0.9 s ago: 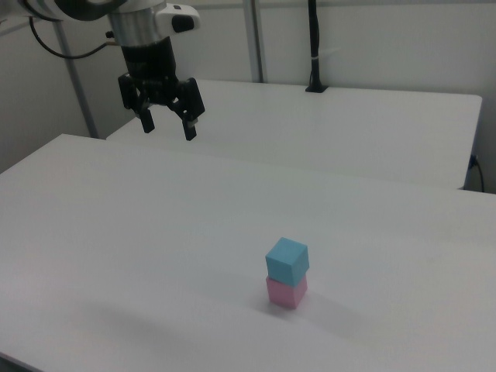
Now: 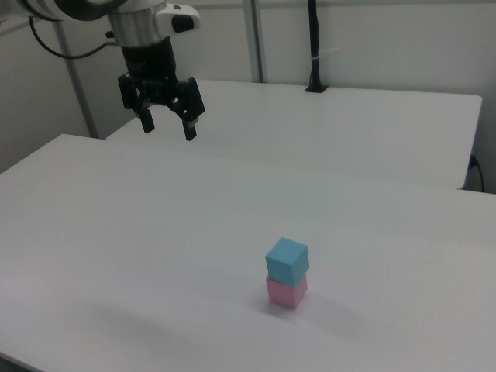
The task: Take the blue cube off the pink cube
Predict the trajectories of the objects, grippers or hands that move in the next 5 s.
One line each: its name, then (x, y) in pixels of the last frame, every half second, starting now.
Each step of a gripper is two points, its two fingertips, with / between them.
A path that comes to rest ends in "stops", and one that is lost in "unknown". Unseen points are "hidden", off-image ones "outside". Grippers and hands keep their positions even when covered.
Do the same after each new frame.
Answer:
blue cube: (288, 262) (288, 262) (288, 262) (288, 262) (288, 262) (288, 262) (288, 262) (257, 244) (222, 223) (200, 210) (207, 211)
gripper: (190, 138)/(151, 131) (194, 142)/(153, 137) (223, 169)/(179, 164) (280, 213)/(238, 202) (301, 235)/(263, 224) (307, 253)/(270, 240) (305, 264)/(271, 252) (297, 262)/(274, 254) (251, 232)/(229, 225) (191, 204)/(172, 199) (198, 191)/(181, 185)

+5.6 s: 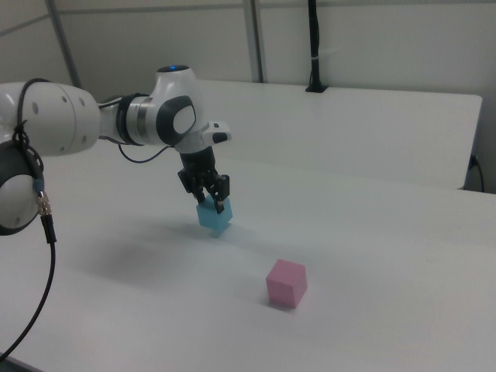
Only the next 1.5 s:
gripper: (219, 212)/(204, 208) (228, 212)/(202, 206) (229, 174)/(203, 166) (179, 131)/(152, 123)

